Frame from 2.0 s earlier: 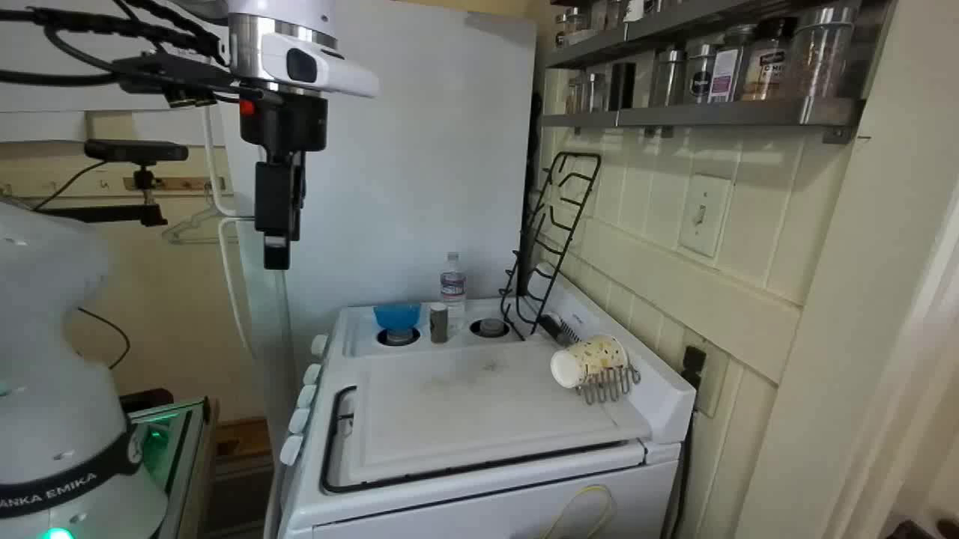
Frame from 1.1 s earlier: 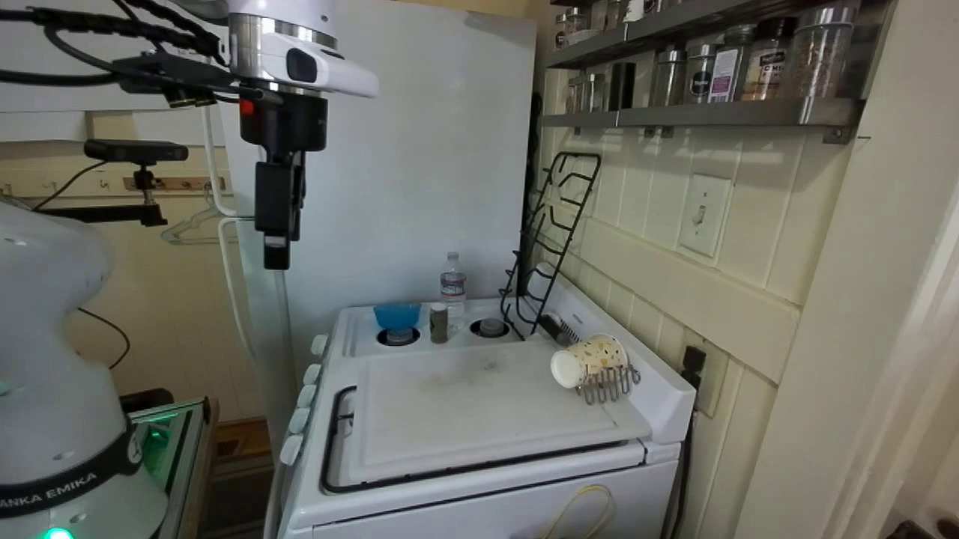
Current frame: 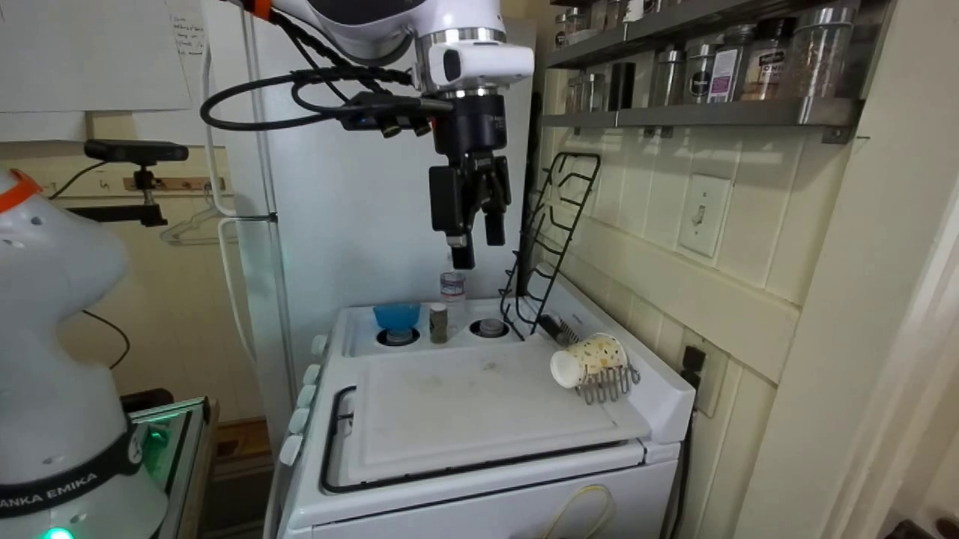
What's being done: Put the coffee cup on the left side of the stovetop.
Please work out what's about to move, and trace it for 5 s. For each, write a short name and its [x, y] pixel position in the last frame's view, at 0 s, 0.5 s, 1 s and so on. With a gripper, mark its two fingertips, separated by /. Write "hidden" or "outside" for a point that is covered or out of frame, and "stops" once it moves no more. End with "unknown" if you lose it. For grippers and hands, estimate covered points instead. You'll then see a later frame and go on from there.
gripper: [466, 268]/[495, 248] [454, 267]/[494, 248] [485, 240]/[533, 230] [531, 285]/[584, 280] [537, 282]/[588, 275] [557, 287]/[596, 276] [583, 306]/[616, 294] [586, 312]/[615, 301] [593, 316]/[621, 303] [583, 337]/[610, 325] [576, 352]/[605, 341]

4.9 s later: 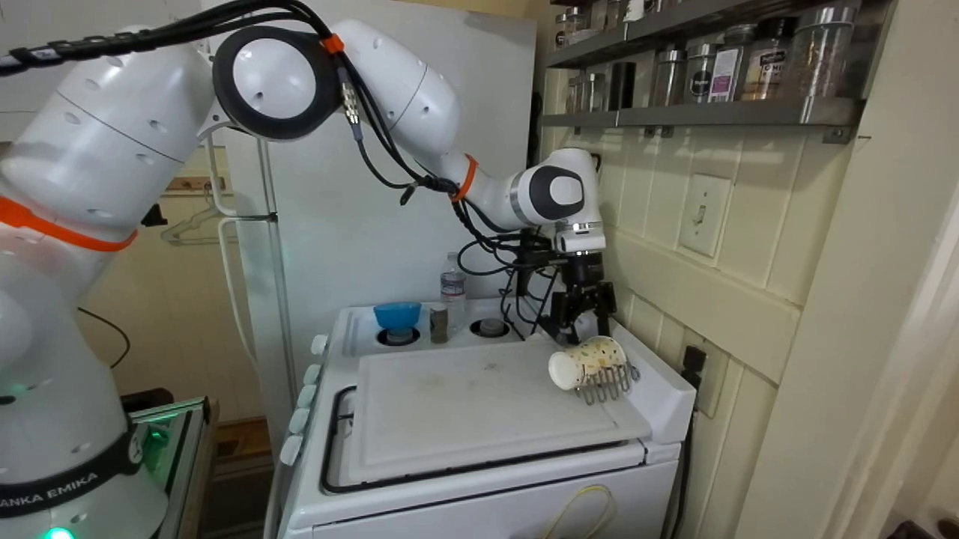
speckled paper coffee cup: [586, 362] [593, 374] [584, 387] [561, 388] [558, 388] [567, 390] [570, 392] [570, 393] [571, 395] [563, 365] [552, 324]
gripper: [576, 350]/[604, 339] [575, 367]/[603, 355] [570, 362]/[587, 357] [570, 338]/[570, 338] [568, 324]/[574, 321] [560, 320]/[568, 312] [542, 336]/[551, 341] [555, 350]/[567, 360] [566, 365]/[574, 371] [575, 369]/[576, 370] [581, 303]/[581, 304]

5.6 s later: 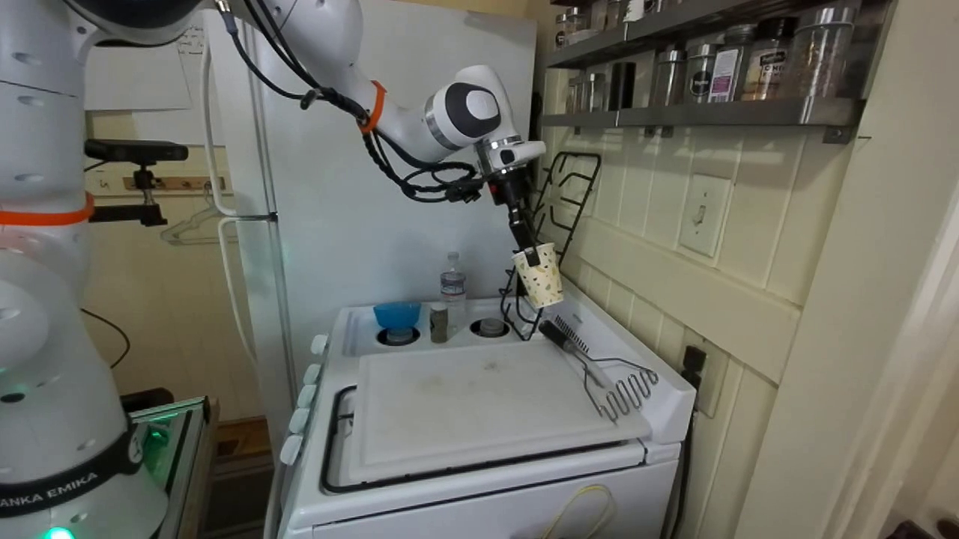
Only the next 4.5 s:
speckled paper coffee cup: [539, 275] [521, 277] [503, 279] [492, 285] [486, 293] [480, 304] [471, 313] stops
gripper: [535, 265]/[535, 265] [504, 274]/[504, 273] [503, 270]/[503, 269] [492, 279]/[491, 278] [491, 284]/[490, 283] [486, 295]/[485, 294] [479, 308]/[477, 306] [475, 315]/[474, 313] [475, 326]/[468, 320] [500, 308]/[480, 293]

